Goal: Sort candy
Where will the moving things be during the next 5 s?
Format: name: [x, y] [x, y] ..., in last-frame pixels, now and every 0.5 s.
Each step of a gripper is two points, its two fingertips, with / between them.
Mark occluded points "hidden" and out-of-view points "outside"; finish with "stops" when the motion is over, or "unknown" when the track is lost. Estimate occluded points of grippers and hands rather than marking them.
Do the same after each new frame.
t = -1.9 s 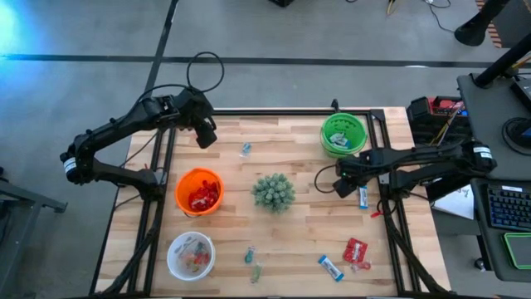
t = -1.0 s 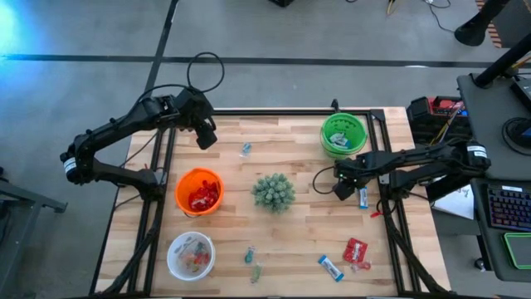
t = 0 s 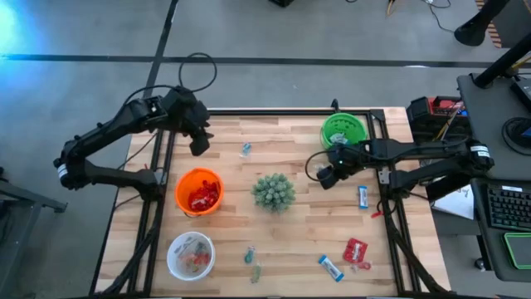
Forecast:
teal candy in clear wrapper: [320, 169] [289, 158] [274, 150] [259, 141] [246, 135] [246, 135] [247, 136] [247, 137] [228, 159] [203, 186] [191, 205]
robot's left gripper: [209, 128]/[213, 136] [226, 127]/[227, 136] [239, 131]/[237, 138] [243, 133]/[242, 140] [244, 133]/[242, 140] [246, 131]/[245, 136] [245, 134]/[245, 134] [245, 135]/[245, 135] [229, 151]/[229, 151] [201, 184]/[201, 184] [190, 201]/[190, 201]
robot's right gripper: [324, 178]/[324, 177] [293, 165]/[293, 164] [266, 150]/[267, 149] [252, 142]/[252, 142] [247, 138]/[247, 137] [247, 139]/[247, 138] [247, 139]/[247, 138] [245, 142]/[249, 134] [260, 146]/[264, 137] [274, 149]/[278, 140] [287, 148]/[291, 139]

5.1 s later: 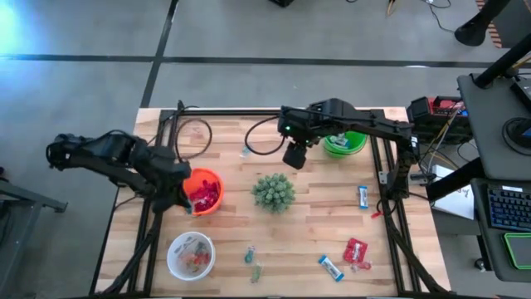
teal candy in clear wrapper: [189, 208] [183, 247] [178, 257] [185, 258] [193, 260] stops
robot's left gripper: [189, 206]/[189, 206] [186, 243]/[186, 243] [180, 253]/[180, 254] [184, 252]/[183, 257] [188, 212]/[189, 217] [181, 196]/[182, 200] [182, 192]/[183, 196] [185, 186]/[186, 190] [186, 187]/[187, 191] [185, 192]/[186, 195] [184, 192]/[185, 196]
robot's right gripper: [291, 149]/[295, 140] [301, 151]/[304, 142] [304, 149]/[307, 140] [303, 148]/[307, 139] [279, 131]/[284, 123] [265, 130]/[269, 123] [258, 175]/[259, 168] [250, 221]/[248, 210] [241, 237]/[242, 224] [232, 247]/[238, 238] [231, 245]/[241, 239]

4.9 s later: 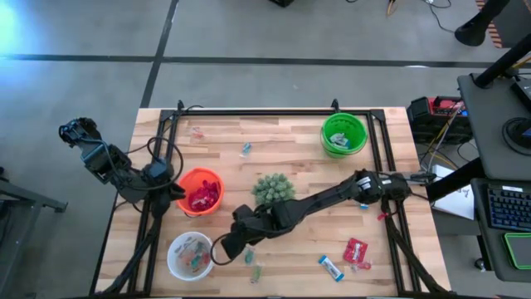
teal candy in clear wrapper: [250, 255] [250, 255] hidden hidden hidden hidden hidden hidden [198, 259] [198, 259] [198, 248]
robot's left gripper: [184, 192]/[185, 196] [185, 192]/[185, 197] [185, 192]/[185, 197] [185, 192]/[185, 197] [185, 192]/[185, 197] [185, 192]/[185, 197] [185, 192]/[185, 197] [184, 194]/[184, 199] [185, 194]/[185, 198] [191, 193]/[192, 197] [189, 215]/[187, 222]
robot's right gripper: [230, 244]/[240, 238] [236, 251]/[246, 247] [245, 256]/[257, 253] [246, 252]/[257, 249] [246, 250]/[257, 248] [250, 249]/[255, 247] [249, 248]/[249, 248] [234, 247]/[234, 247] [209, 240]/[209, 240] [200, 245]/[200, 245] [195, 234]/[195, 234]

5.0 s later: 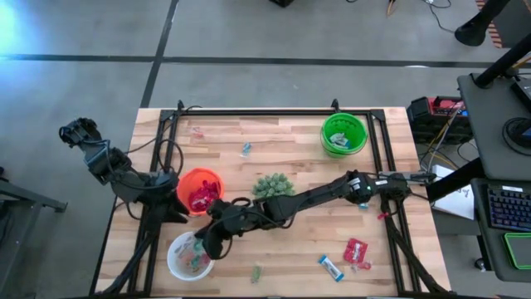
teal candy in clear wrapper: [198, 248] [197, 233] [197, 218] [199, 219] [197, 218] [196, 216] [196, 215] [190, 217] [173, 242] [176, 253] [188, 267]
robot's left gripper: [189, 215]/[187, 222] [187, 218]/[188, 224] [191, 219]/[192, 225] [189, 215]/[189, 221] [190, 213]/[191, 219] [198, 216]/[198, 223] [198, 221]/[198, 222] [193, 227]/[193, 227] [172, 249]/[172, 249] [174, 257]/[172, 261] [179, 247]/[174, 256]
robot's right gripper: [195, 234]/[195, 234] [193, 220]/[193, 220] [192, 205]/[192, 205] [196, 208]/[196, 208] [194, 206]/[194, 206] [192, 204]/[192, 204] [191, 204]/[191, 204] [190, 207]/[193, 202] [211, 206]/[214, 199] [222, 194]/[226, 187] [257, 205]/[263, 199]

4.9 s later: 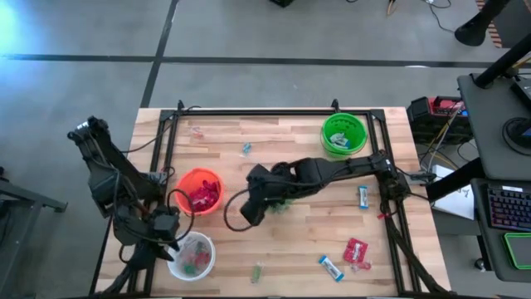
robot's left gripper: [178, 252]/[173, 261] [179, 228]/[176, 238] [180, 227]/[177, 237] [178, 228]/[174, 238] [177, 229]/[173, 239] [176, 230]/[172, 240] [177, 230]/[172, 240] [177, 230]/[172, 240] [175, 231]/[171, 241] [175, 231]/[171, 241] [175, 225]/[171, 235]
robot's right gripper: [249, 202]/[254, 196] [287, 224]/[294, 217] [312, 250]/[320, 245] [319, 269]/[326, 264] [324, 271]/[331, 266] [322, 279]/[328, 274] [326, 272]/[334, 267] [330, 273]/[339, 266] [329, 274]/[337, 267] [333, 273]/[334, 272] [326, 234]/[327, 233]

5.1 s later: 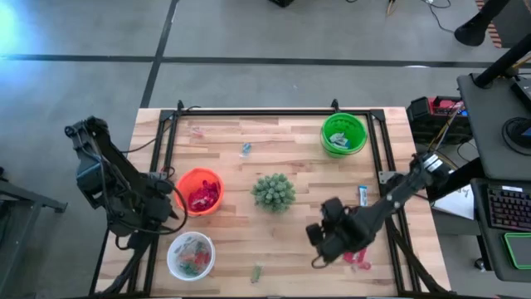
robot's left gripper: [177, 221]/[173, 230] [183, 188]/[182, 198] [176, 138]/[179, 148] [163, 112]/[169, 120] [163, 109]/[170, 116] [157, 105]/[165, 111] [166, 107]/[174, 110] [177, 109]/[183, 115] [182, 117]/[186, 122] [187, 128]/[191, 132] [187, 130]/[194, 134]
robot's right gripper: [327, 223]/[327, 223] [332, 170]/[332, 170] [352, 126]/[353, 125] [351, 123]/[351, 123] [344, 129]/[348, 127] [341, 123]/[347, 120] [337, 113]/[342, 110] [337, 115]/[342, 111] [337, 117]/[342, 113] [333, 120]/[339, 117] [332, 121]/[338, 118]

